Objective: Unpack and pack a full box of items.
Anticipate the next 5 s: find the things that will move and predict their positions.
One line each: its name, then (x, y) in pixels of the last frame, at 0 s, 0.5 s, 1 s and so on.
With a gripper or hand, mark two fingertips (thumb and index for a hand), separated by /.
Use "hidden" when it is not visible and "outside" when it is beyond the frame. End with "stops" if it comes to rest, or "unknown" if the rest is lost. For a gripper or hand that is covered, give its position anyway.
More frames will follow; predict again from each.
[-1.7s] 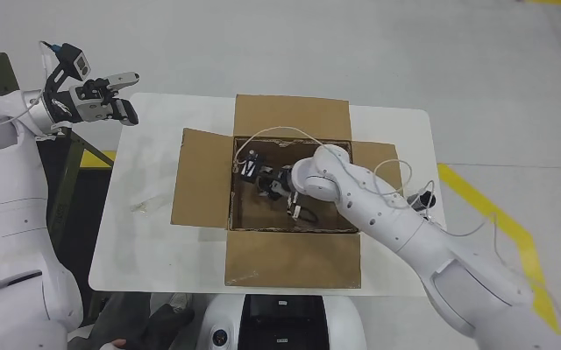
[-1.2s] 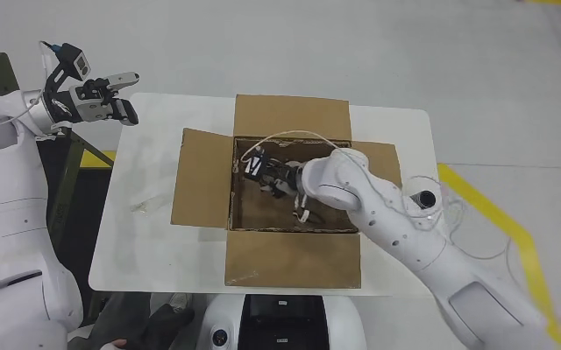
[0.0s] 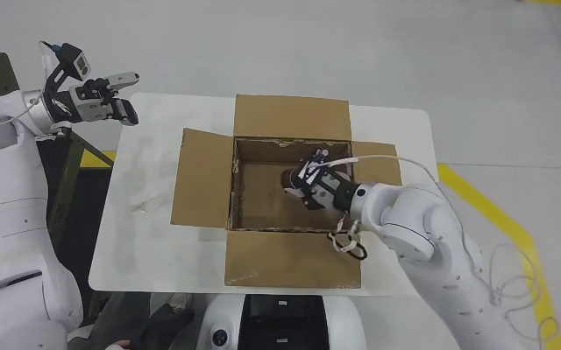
dark metal sleeve: (292, 179) (340, 184) (380, 188) (386, 189) (392, 191) (404, 205) (419, 229) (428, 242) stops
robot's right gripper: (286, 188)/(299, 168) (327, 187)/(343, 170) (368, 194)/(387, 180) (367, 193)/(386, 180) (368, 193)/(387, 180) (415, 208)/(435, 199) (427, 234)/(446, 229) (416, 241)/(434, 238) (415, 238)/(432, 236) (415, 235)/(432, 234) (411, 241)/(459, 238)

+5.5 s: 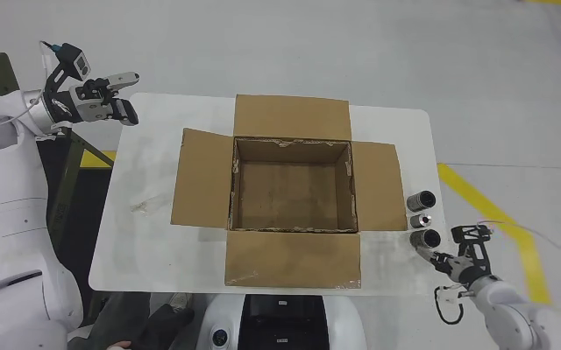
dark metal sleeve: (425, 239) (425, 239) (425, 239) (435, 238) (418, 226) (385, 208) (352, 190) (333, 182) (324, 180) (298, 180) (272, 184)
robot's right gripper: (415, 249)/(463, 246) (407, 242)/(454, 239) (408, 237)/(442, 235) (420, 236)/(438, 234) (439, 225)/(461, 221) (415, 201)/(437, 193) (347, 188)/(366, 174) (316, 188)/(335, 171) (317, 188)/(335, 171) (290, 184)/(305, 166) (261, 191)/(272, 174)

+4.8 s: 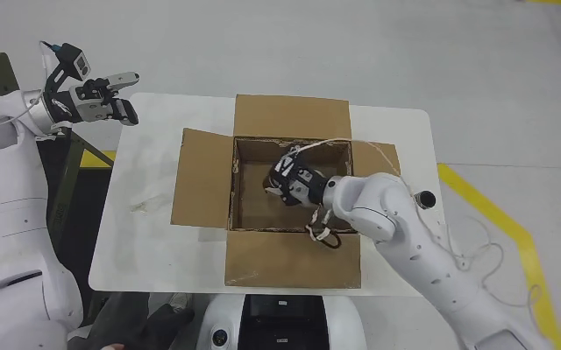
robot's right gripper: (267, 188)/(278, 171) (258, 193)/(268, 177) (255, 194)/(265, 179) (254, 198)/(270, 176) (254, 196)/(279, 163) (271, 204)/(301, 164) (318, 199)/(355, 169) (365, 209)/(408, 187) (400, 223)/(444, 209) (407, 229)/(454, 217) (407, 228)/(454, 217)

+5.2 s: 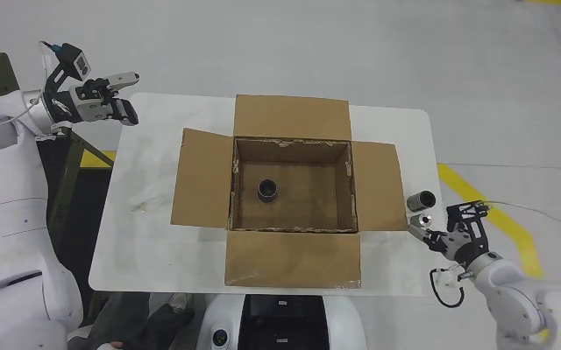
small silver bushing: (421, 220) (421, 220) (421, 220) (424, 221) (433, 218) (433, 209) (386, 197) (338, 186) (305, 177) (296, 176) (290, 185)
robot's right gripper: (405, 228)/(452, 217) (406, 224)/(449, 217) (405, 221)/(445, 216) (416, 218)/(426, 217) (426, 220)/(437, 218) (432, 206)/(446, 203) (378, 193)/(390, 185) (324, 188)/(334, 178) (295, 179)/(303, 169) (289, 178)/(296, 170) (283, 186)/(290, 179)

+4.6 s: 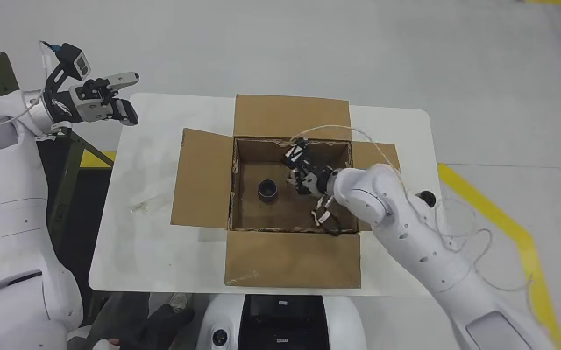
small silver bushing: (295, 177) (289, 187) (288, 193) stops
robot's right gripper: (287, 180)/(295, 171) (282, 188)/(289, 181) (277, 197)/(290, 182) (276, 196)/(291, 178) (280, 201)/(299, 177) (312, 192)/(337, 167) (359, 187)/(392, 166) (398, 187)/(429, 177) (416, 193)/(448, 189) (413, 196)/(449, 194) (411, 197)/(443, 197)

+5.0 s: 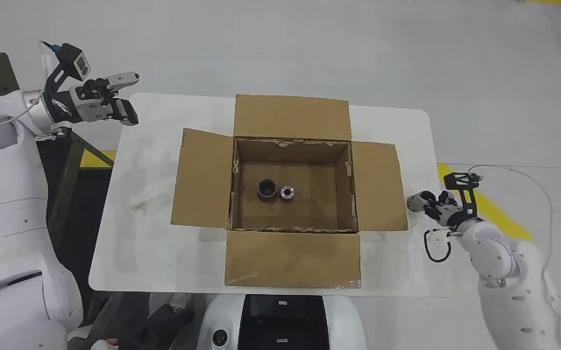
gray metal sleeve: (422, 201) (422, 201) (424, 201) (426, 200) (433, 195) (433, 182) (399, 167) (350, 166) (313, 176) stops
robot's right gripper: (411, 197)/(443, 197) (410, 197)/(437, 197) (410, 197)/(432, 196) (415, 195)/(433, 195) (425, 191)/(445, 189) (426, 179)/(451, 174) (389, 167)/(413, 155) (333, 171)/(353, 154) (301, 181)/(318, 164) (298, 182)/(314, 169) (300, 180)/(315, 170)

